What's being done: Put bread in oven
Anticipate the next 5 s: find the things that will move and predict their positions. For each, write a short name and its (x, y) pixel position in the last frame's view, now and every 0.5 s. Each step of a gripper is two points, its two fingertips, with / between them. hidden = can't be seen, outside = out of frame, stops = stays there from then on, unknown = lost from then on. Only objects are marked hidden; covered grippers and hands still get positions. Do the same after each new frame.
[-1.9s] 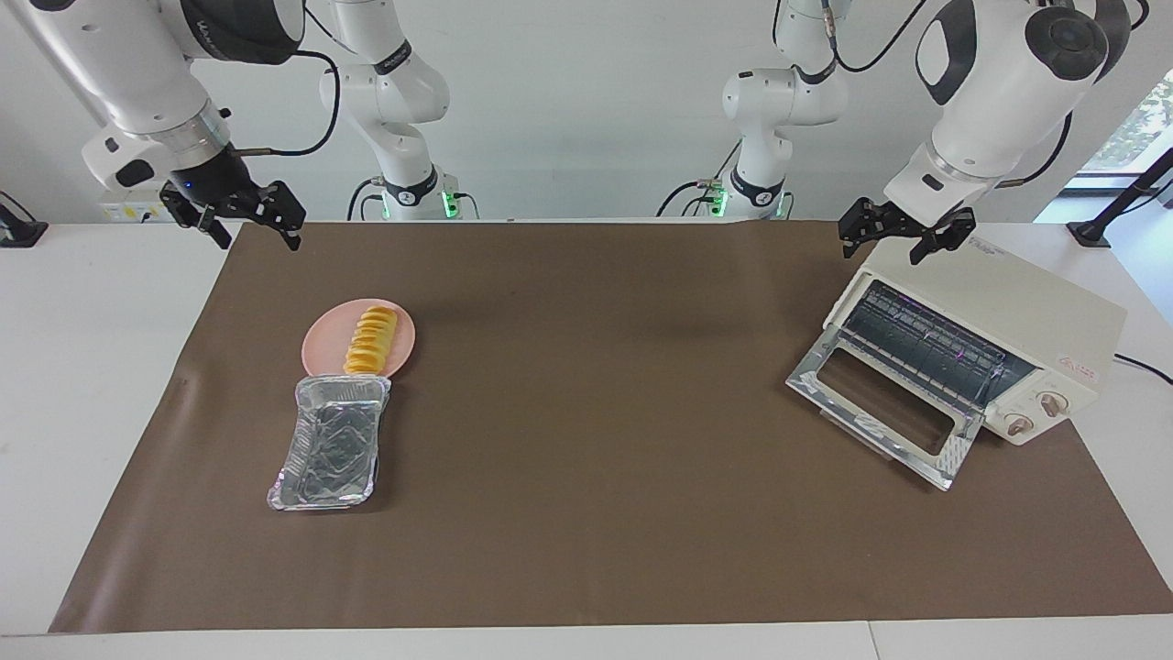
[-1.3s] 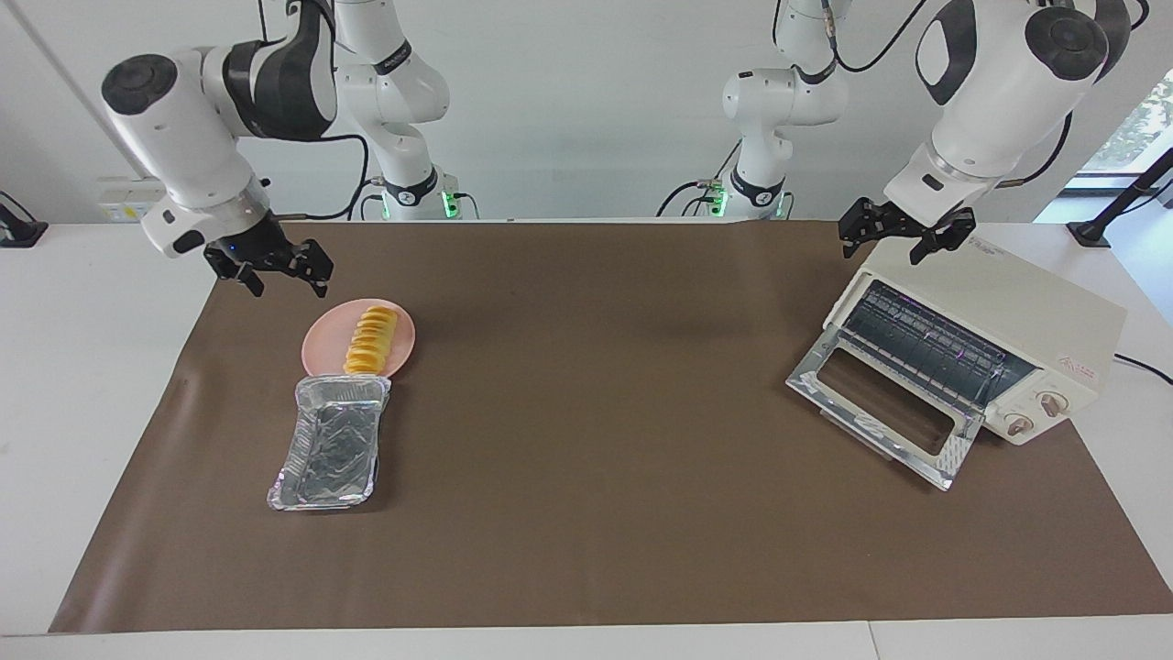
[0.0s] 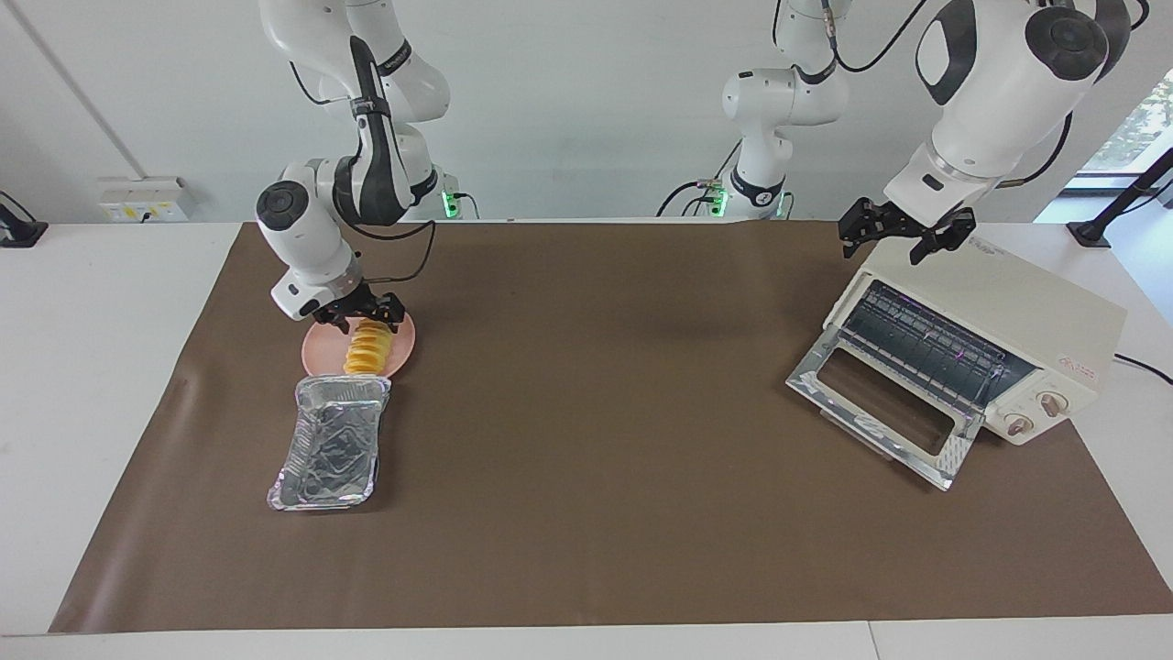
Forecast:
yellow ridged bread loaf: (370, 341) (367, 336) (350, 332) (324, 376) (304, 440) (317, 440) (332, 441) (336, 440) (334, 438) (331, 438) (355, 436)
robot's right gripper: (354, 331)/(393, 330) (367, 331)/(381, 331) (345, 304)/(364, 305) (302, 375)/(324, 375) (303, 422)/(326, 421) (316, 419)/(344, 418) (301, 421)/(354, 419) (265, 431)/(321, 427) (261, 438)/(312, 437) (286, 439)/(299, 438) (318, 440)/(319, 440)

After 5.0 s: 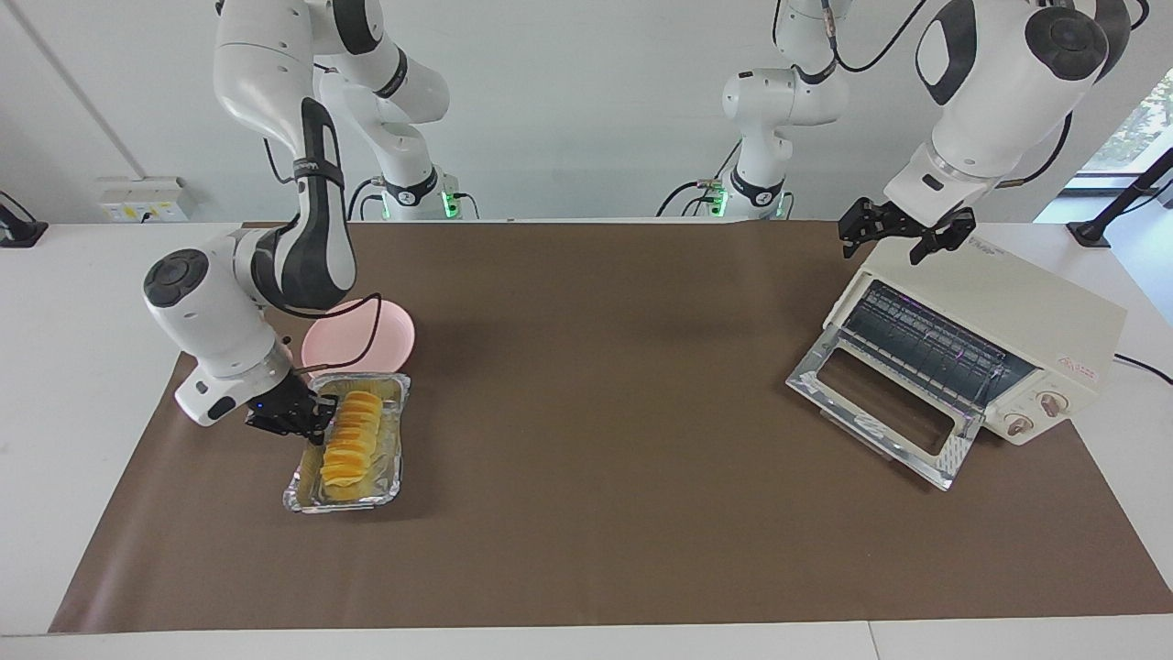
yellow ridged bread loaf: (354, 436) (391, 438) (579, 413) (592, 420) stops
aluminium foil tray: (350, 442) (391, 442) (583, 415) (597, 422) stops
robot's left gripper: (852, 253)/(915, 259) (852, 253)/(915, 259) (852, 253)/(915, 259) (852, 253)/(915, 259) (852, 253)/(915, 259) (852, 253)/(915, 259) (850, 250)/(913, 256) (799, 278)/(861, 277) (638, 383)/(696, 374) (543, 389)/(599, 384) (520, 390)/(572, 387)
robot's right gripper: (316, 440)/(317, 440) (428, 430)/(429, 430) (550, 416)/(551, 416) (568, 421)/(568, 421) (559, 420)/(562, 420) (524, 404)/(566, 404) (390, 345)/(448, 343) (275, 286)/(339, 286) (237, 252)/(300, 256) (240, 246)/(303, 251) (230, 250)/(294, 256)

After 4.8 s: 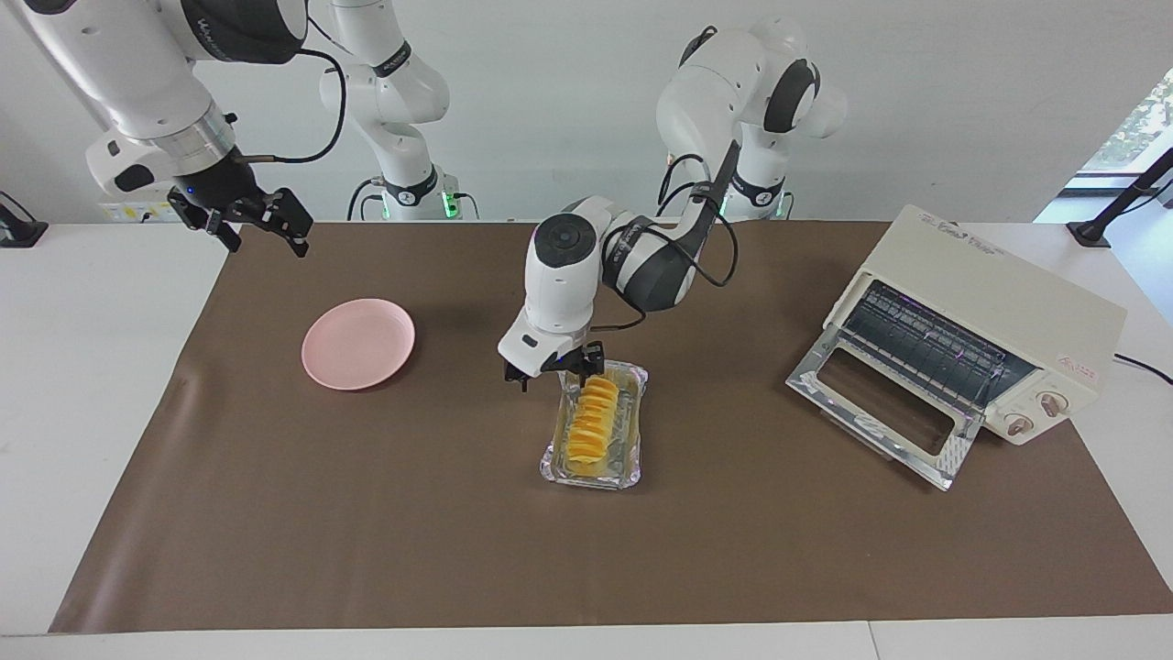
yellow ridged bread loaf: (592, 422) (592, 422) (590, 420) (588, 421) (656, 407) (778, 398) (867, 392) (884, 388) (900, 382) (915, 375) (924, 364)
aluminium foil tray: (596, 422) (596, 422) (596, 420) (594, 421) (670, 407) (793, 399) (886, 392) (906, 386) (922, 379) (935, 372) (942, 362)
robot's left gripper: (523, 389)/(576, 386) (524, 396)/(569, 392) (540, 400)/(552, 398) (551, 400)/(553, 400) (613, 390)/(615, 389) (723, 389)/(725, 388) (814, 393)/(816, 391) (848, 402)/(848, 400) (866, 398)/(866, 395) (887, 387)/(888, 385) (887, 369)/(888, 367)

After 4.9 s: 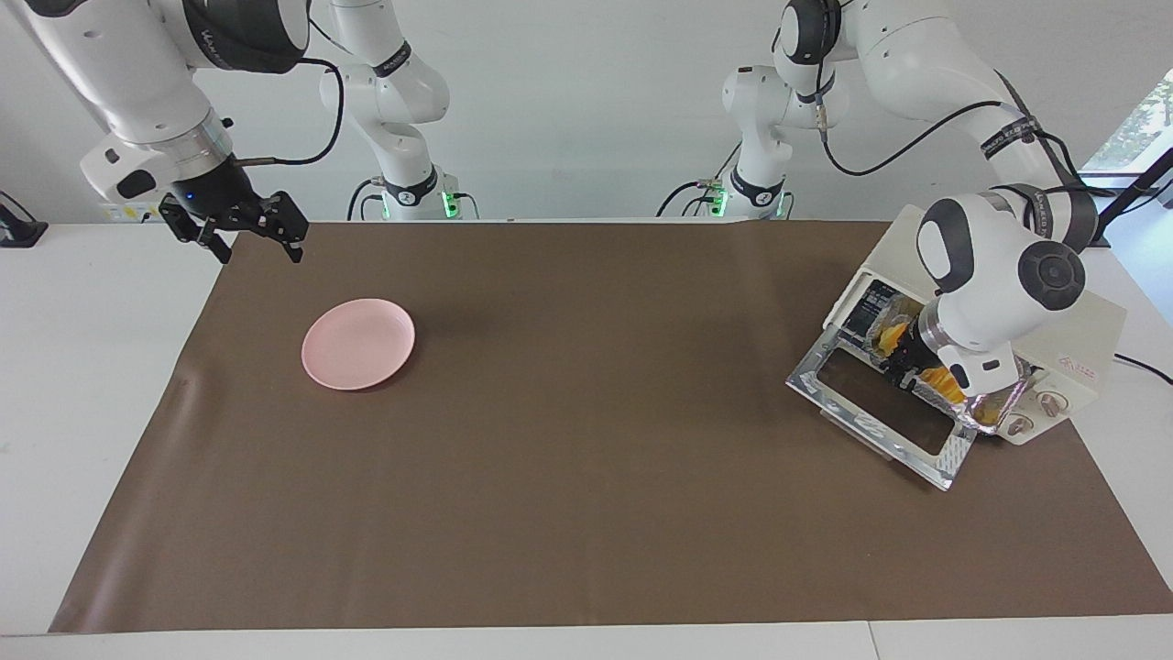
robot's left gripper: (889, 371)/(890, 369) (872, 364)/(873, 362) (878, 357)/(879, 355) (884, 355)/(884, 353) (886, 357)/(886, 355) (887, 356)/(888, 354) (886, 358)/(888, 352) (879, 376)/(895, 336) (879, 379)/(897, 335) (877, 376)/(900, 333) (893, 353)/(928, 314)

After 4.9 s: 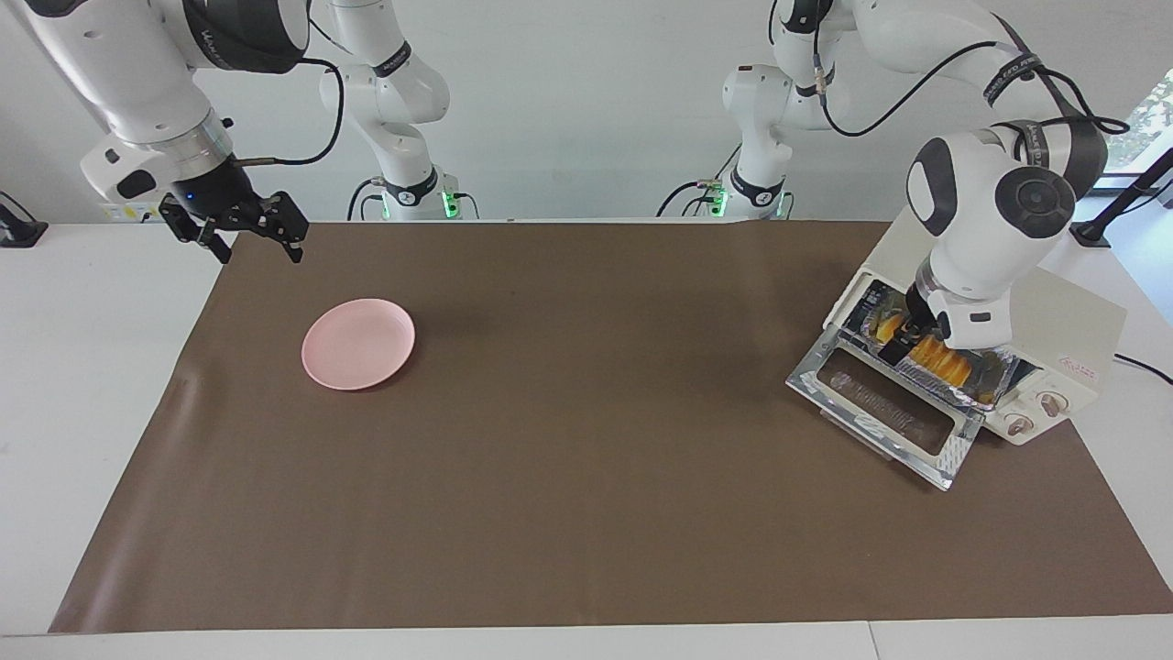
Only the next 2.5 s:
robot's left gripper: (890, 359)/(921, 318) (901, 300)/(953, 277) (903, 244)/(960, 233) (892, 249)/(949, 242) stops

